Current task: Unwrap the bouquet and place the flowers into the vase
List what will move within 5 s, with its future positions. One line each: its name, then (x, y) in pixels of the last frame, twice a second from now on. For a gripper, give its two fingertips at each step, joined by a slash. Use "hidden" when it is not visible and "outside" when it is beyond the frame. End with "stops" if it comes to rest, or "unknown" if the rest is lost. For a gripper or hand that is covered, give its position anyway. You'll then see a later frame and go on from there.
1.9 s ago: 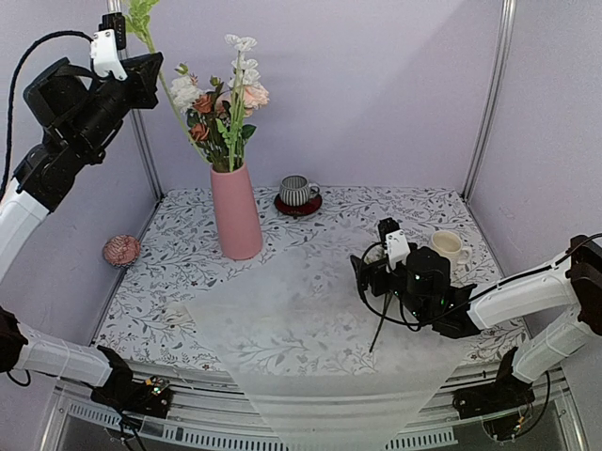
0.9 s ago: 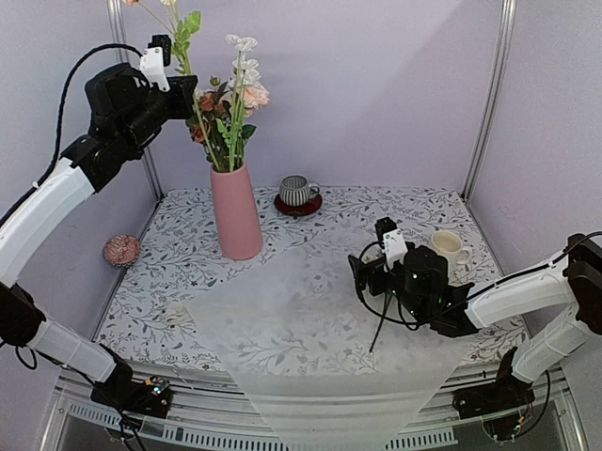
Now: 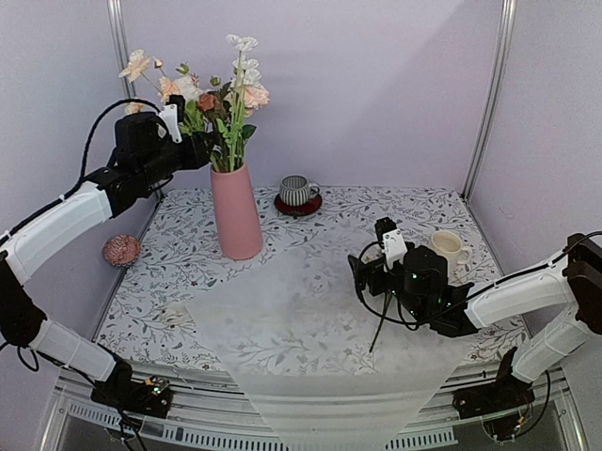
peach poppy flower stem: (172, 106) (171, 122) (169, 135) (170, 136) (171, 126) stops
white and lavender flower bunch: (388, 275) (388, 275) (388, 275) (388, 275) (388, 275) (388, 275) (388, 275) (388, 275) (382, 265) (369, 211) (337, 201)
robot's left gripper: (195, 141)/(214, 139) (189, 162)/(212, 159) (194, 213)/(219, 211) (206, 254)/(224, 256) (222, 259)/(239, 264) (225, 255)/(241, 260) (227, 256)/(243, 261) (228, 256)/(244, 261) (228, 257)/(244, 262) (244, 259)/(259, 264) (276, 257)/(288, 266)
robot's right gripper: (349, 258)/(386, 244) (349, 258)/(386, 244) (350, 258)/(387, 244) (359, 268)/(394, 267) (374, 301)/(394, 302) (377, 317)/(390, 318) (375, 321)/(384, 322) (375, 324)/(381, 325) (384, 314)/(386, 314) (371, 280)/(372, 280) (330, 287)/(331, 286)

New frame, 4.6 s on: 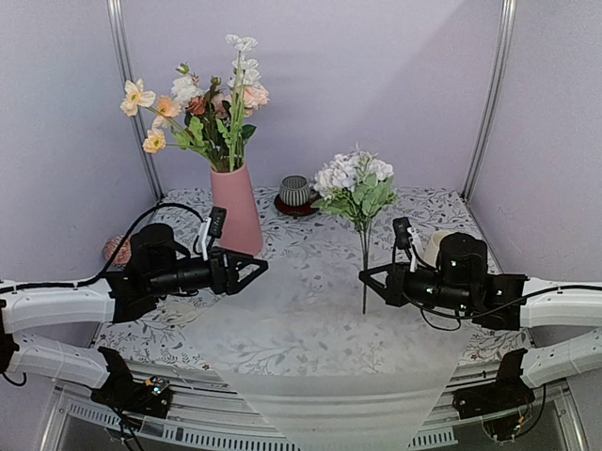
white and lavender flower bunch: (357, 200) (330, 202) (302, 203) (292, 202) (291, 201) (294, 205) (245, 167) (222, 139) (223, 123) (224, 107) (226, 114)
robot's left gripper: (253, 259)/(267, 266) (283, 257)/(293, 268) (297, 250)/(302, 261) (307, 253)/(308, 259) (308, 253)/(309, 257) (311, 256)/(311, 256) (267, 222)/(267, 222) (206, 133)/(207, 133) (209, 106)/(210, 106) (222, 125)/(223, 125) (228, 153)/(229, 153)
robot's right gripper: (360, 276)/(361, 276) (323, 290)/(324, 289) (310, 292)/(310, 291) (304, 293)/(304, 292) (303, 292)/(303, 291) (300, 293)/(304, 287) (356, 246)/(380, 234) (368, 254)/(398, 240) (362, 259)/(392, 245) stops

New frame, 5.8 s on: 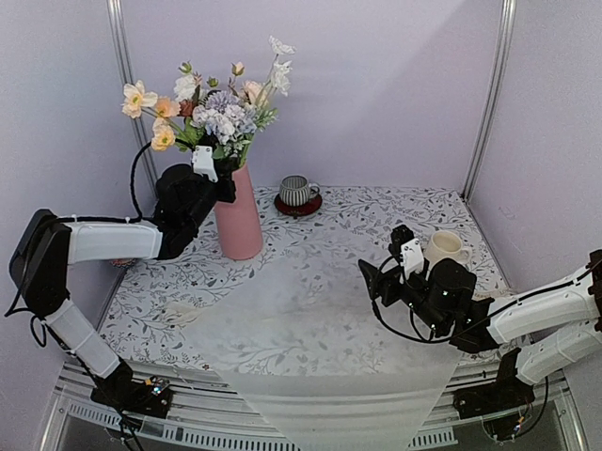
peach poppy flower stem: (173, 127) (171, 129) (170, 133) (168, 139) (167, 141) (168, 136) (169, 131) (169, 128) stops
white and lavender flower bunch: (229, 129) (230, 133) (232, 140) (235, 150) (237, 156) (237, 156) (237, 156) (237, 156) (235, 157) (231, 158) (230, 158)
robot's left gripper: (229, 164)/(233, 165) (225, 169)/(236, 170) (226, 189)/(240, 190) (225, 206)/(240, 206) (217, 222)/(235, 221) (215, 225)/(229, 225) (233, 180)/(236, 178) (254, 134)/(254, 134) (242, 136)/(242, 136) (233, 137)/(233, 137) (219, 190)/(225, 191)

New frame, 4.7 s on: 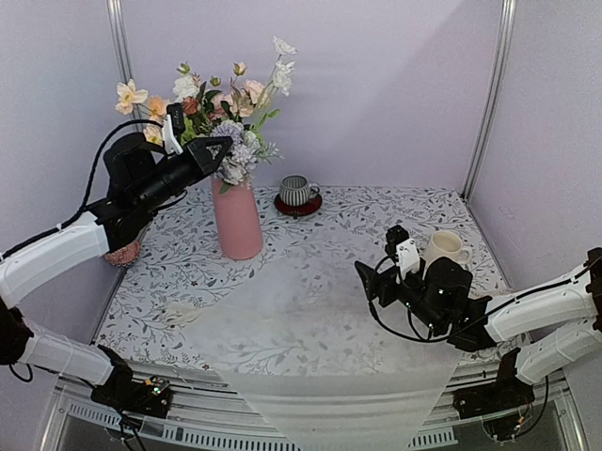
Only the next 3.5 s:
robot's left gripper: (229, 142)/(231, 140) (193, 225)/(208, 232) (170, 247)/(198, 247) (151, 235)/(183, 233) (145, 238)/(180, 241) (137, 236)/(170, 238) (145, 227)/(177, 231) (142, 229)/(174, 232)
robot's right gripper: (357, 263)/(385, 247) (364, 259)/(393, 244) (386, 254)/(425, 242) (437, 227)/(474, 229) (456, 233)/(489, 234) (448, 241)/(478, 235) (455, 233)/(487, 231) (457, 232)/(488, 231)

